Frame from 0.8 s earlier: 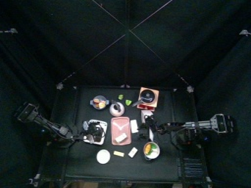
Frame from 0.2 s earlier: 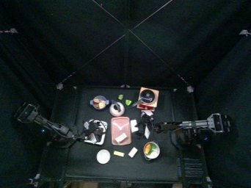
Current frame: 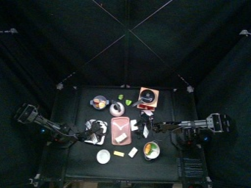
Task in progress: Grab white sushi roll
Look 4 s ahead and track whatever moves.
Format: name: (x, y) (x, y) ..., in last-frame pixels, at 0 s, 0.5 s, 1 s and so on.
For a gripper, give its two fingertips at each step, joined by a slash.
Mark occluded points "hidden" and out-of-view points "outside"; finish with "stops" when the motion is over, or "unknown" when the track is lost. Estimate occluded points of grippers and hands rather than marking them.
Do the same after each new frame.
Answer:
robot's left gripper: (102, 126)/(105, 135) (104, 130)/(103, 140) (108, 132)/(106, 142) (104, 132)/(102, 141) stops
robot's right gripper: (132, 132)/(135, 125) (131, 131)/(134, 124) (129, 131)/(132, 124) (126, 131)/(130, 124) (126, 137)/(128, 129) (125, 140)/(124, 132) (122, 141)/(120, 133) stops

